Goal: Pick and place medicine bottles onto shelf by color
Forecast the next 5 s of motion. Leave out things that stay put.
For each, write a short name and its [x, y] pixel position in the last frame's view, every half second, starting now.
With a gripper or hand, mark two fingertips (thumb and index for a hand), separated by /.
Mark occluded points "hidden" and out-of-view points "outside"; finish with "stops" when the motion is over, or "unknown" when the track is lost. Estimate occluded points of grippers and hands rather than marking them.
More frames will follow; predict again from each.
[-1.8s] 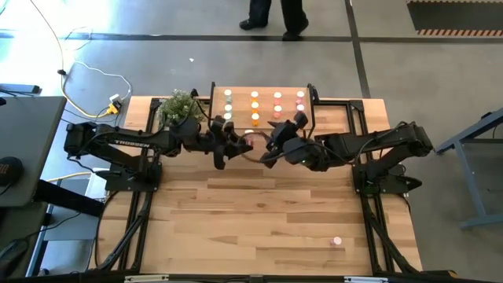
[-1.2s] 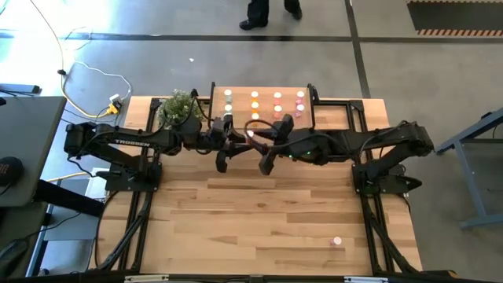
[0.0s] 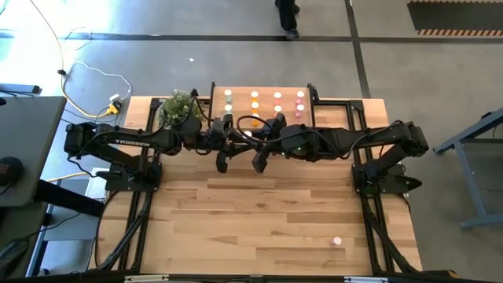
coral medicine bottle with white cap: [248, 138] [249, 134] [263, 118] [302, 94] [314, 96] [300, 115] [290, 122] [285, 122] [279, 122] stops
robot's left gripper: [254, 142]/[253, 147] [254, 140]/[253, 149] [248, 129]/[248, 143] [241, 126]/[241, 139] [240, 122]/[241, 135] [240, 121]/[241, 134] [240, 121]/[241, 134] [240, 119]/[241, 133] stops
robot's right gripper: [244, 138]/[246, 133] [245, 135]/[248, 130] [253, 120]/[257, 116] [295, 89]/[299, 85] [311, 94]/[315, 91] [295, 113]/[298, 110] [280, 123]/[282, 120] [273, 120]/[276, 117] [272, 120]/[275, 117] [272, 120]/[276, 116] [272, 119]/[278, 114]

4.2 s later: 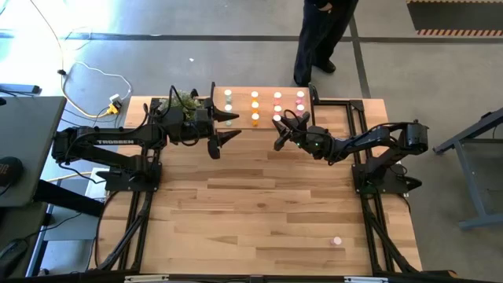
human hand on the right: outside outside outside outside outside outside outside outside outside [362, 9]/[361, 20] [380, 26]/[382, 34]
robot's left gripper: [239, 117]/[241, 130] [239, 117]/[241, 130] [239, 117]/[241, 130] [239, 117]/[241, 130] [239, 117]/[241, 130] [239, 117]/[241, 130] [239, 116]/[241, 130] [240, 120]/[241, 132] [242, 145]/[241, 159] [240, 163]/[237, 178] [237, 168]/[235, 183]
robot's right gripper: [273, 120]/[275, 117] [272, 120]/[277, 115] [272, 118]/[278, 112] [278, 110]/[285, 104] [291, 113]/[296, 106] [290, 148]/[292, 141] [305, 162]/[310, 158] [314, 204]/[321, 201] [327, 224]/[334, 219] [335, 237]/[343, 230] [335, 242]/[343, 234]

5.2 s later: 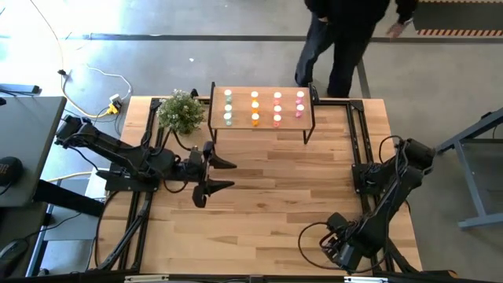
pink medicine bottle with white cap: hidden hidden hidden hidden [299, 208] [285, 175] [292, 139] [300, 119] [300, 121] hidden hidden
human hand on the right: [387, 33]/[391, 40] [384, 52]/[385, 59] [375, 67]/[377, 73] [327, 70]/[327, 76] [300, 70]/[301, 78] [323, 78]/[325, 85] [358, 71]/[362, 77] [392, 67]/[394, 75] [407, 62]/[408, 72] [438, 51]/[426, 74] [446, 21]/[443, 36]
robot's left gripper: [237, 168]/[235, 183] [237, 168]/[235, 183] [237, 168]/[235, 183] [238, 164]/[236, 180] [238, 152]/[238, 167] [231, 129]/[232, 142] [229, 122]/[230, 135] stops
robot's right gripper: [334, 242]/[342, 235] [333, 242]/[341, 235] [335, 240]/[339, 237] [327, 242]/[331, 239] [305, 216]/[309, 212] [287, 178]/[290, 175] [293, 137]/[297, 134] [303, 120]/[306, 116] [301, 124]/[303, 119] stops

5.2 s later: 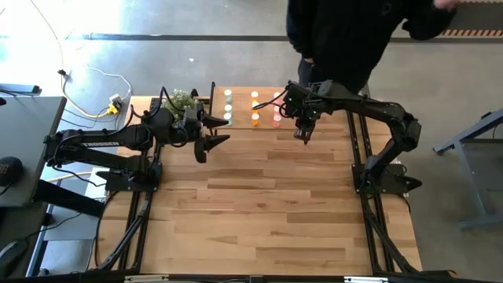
human hand on the right: [437, 2]/[446, 5] [416, 4]/[412, 17] [395, 5]/[377, 30] [386, 6]/[366, 32] [396, 7]/[390, 20] [398, 4]/[400, 16] [367, 27]/[370, 35] [328, 46]/[334, 54] [287, 53]/[293, 59] [223, 56]/[229, 63] [180, 53]/[188, 60]
robot's left gripper: [229, 123]/[230, 136] [229, 123]/[230, 136] [229, 123]/[230, 136] [229, 123]/[230, 136] [229, 123]/[230, 136] [217, 126]/[217, 139] [208, 147]/[206, 160] [203, 158]/[199, 170] [202, 160]/[200, 172] [203, 157]/[202, 168] [203, 155]/[202, 166]
robot's right gripper: [299, 124]/[301, 119] [299, 125]/[301, 117] [299, 125]/[302, 116] [298, 125]/[302, 116] [295, 118]/[300, 109] [293, 112]/[298, 104] [298, 109]/[303, 101] [309, 118]/[314, 110] [338, 113]/[341, 107] [358, 119]/[359, 113] [337, 133]/[339, 127]

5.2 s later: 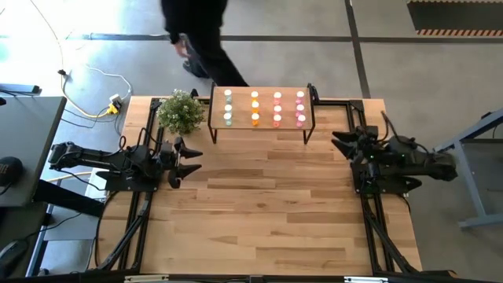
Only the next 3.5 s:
human hand on the right: [178, 50]/[186, 57] [109, 5]/[116, 7] outside outside outside outside outside outside
human hand on the left: outside outside outside outside outside [2, 250]/[15, 244] [4, 255]/[15, 251] [1, 262]/[11, 259]
robot's right gripper: [331, 138]/[332, 132] [317, 154]/[317, 147] [315, 159]/[315, 151] stops

